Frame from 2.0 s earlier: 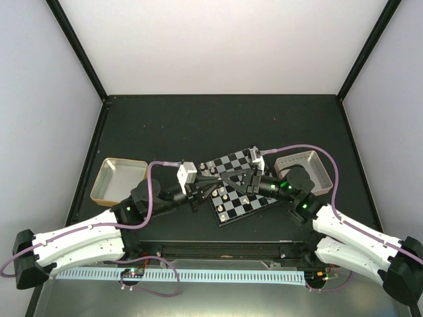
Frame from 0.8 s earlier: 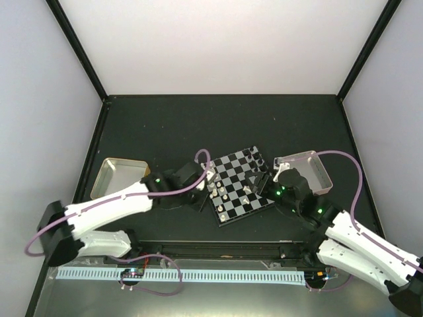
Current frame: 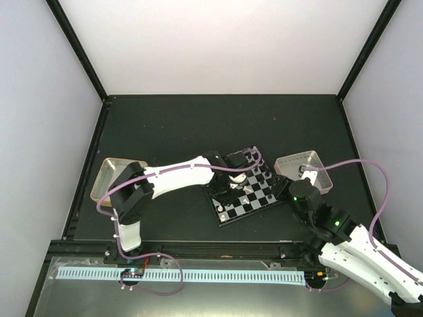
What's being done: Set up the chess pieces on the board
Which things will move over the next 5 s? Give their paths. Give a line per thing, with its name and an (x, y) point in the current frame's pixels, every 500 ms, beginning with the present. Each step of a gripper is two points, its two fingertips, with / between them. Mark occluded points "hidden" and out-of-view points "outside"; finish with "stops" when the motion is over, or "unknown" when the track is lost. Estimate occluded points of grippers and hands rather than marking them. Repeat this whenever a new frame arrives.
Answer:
white chess pawn: (246, 201) (246, 201) (246, 201) (246, 201) (246, 201) hidden hidden hidden hidden (217, 184) (213, 182)
left gripper: (227, 203)/(225, 205) (229, 204)/(226, 206) (230, 204)/(225, 207) (227, 198)/(222, 201) (216, 189)/(212, 193) (200, 181)/(197, 189) (197, 179)/(194, 188) (198, 179)/(194, 188) (200, 181)/(197, 189) (212, 186)/(209, 192) (216, 183)/(214, 189)
right gripper: (272, 176)/(271, 190) (273, 176)/(271, 191) (273, 176)/(271, 191) (269, 180)/(268, 194) (257, 188)/(258, 201) (243, 197)/(245, 208) (241, 198)/(243, 206) (242, 199)/(244, 205) (236, 195)/(238, 199) (220, 182)/(222, 187) (212, 178)/(214, 182)

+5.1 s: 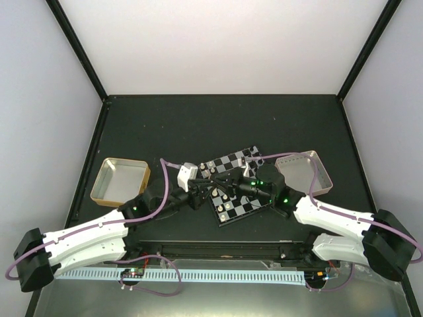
left gripper: (215, 182)/(215, 188) (216, 181)/(215, 185) (214, 189)/(214, 193) (213, 190)/(213, 193) (214, 187)/(214, 192) (215, 184)/(216, 189) (215, 181)/(217, 187) (217, 181)/(217, 185) (219, 185)/(218, 188) (223, 198)/(221, 201) (231, 214)/(228, 216)
right gripper: (211, 178)/(213, 182) (213, 179)/(215, 183) (213, 186)/(214, 189) (212, 186)/(213, 190) (214, 184)/(215, 188) (215, 181)/(217, 186) (217, 179)/(219, 184) (216, 178)/(218, 184) (226, 175)/(229, 183) (252, 174)/(255, 187) (278, 179)/(276, 195)

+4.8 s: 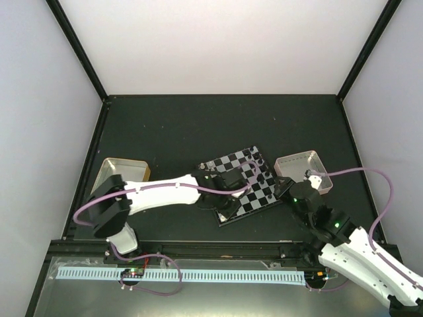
left gripper: (229, 214)/(227, 216) (233, 213)/(230, 215) (236, 209)/(231, 212) (242, 196)/(237, 198) (248, 189)/(242, 192) (250, 190)/(245, 193) (249, 190)/(245, 193) (247, 191)/(244, 193) (242, 189)/(240, 192) stops
right gripper: (276, 179)/(274, 194) (283, 180)/(280, 195) (284, 180)/(281, 196) (286, 180)/(284, 196) (288, 180)/(285, 196) (287, 180)/(284, 196) (284, 180)/(282, 196) (274, 183)/(274, 198) (255, 190)/(260, 203) (247, 187)/(253, 199) (242, 187)/(249, 197)

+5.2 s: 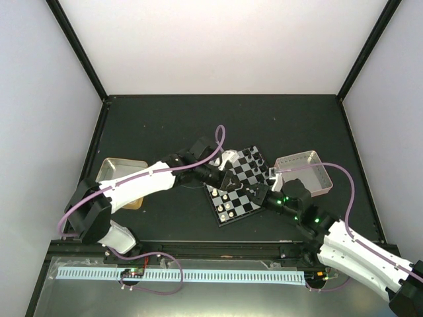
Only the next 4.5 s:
white chess bishop: (240, 187) (239, 184) hidden hidden hidden hidden hidden (217, 201) stops
left gripper: (242, 185)/(240, 188) (233, 179)/(229, 188) (188, 170)/(184, 184) (175, 174)/(172, 190) (171, 175)/(170, 191) (172, 176)/(170, 192) (173, 176)/(171, 192) (174, 175)/(171, 189) (157, 164)/(155, 176) (110, 159)/(137, 168)
right gripper: (242, 188)/(249, 197) (241, 183)/(242, 187) (224, 194)/(225, 199) (215, 199)/(217, 203) (214, 199)/(216, 203) (213, 199)/(216, 204) (215, 195)/(218, 203) (237, 183)/(238, 194) (303, 161)/(300, 187) (332, 160)/(325, 189)

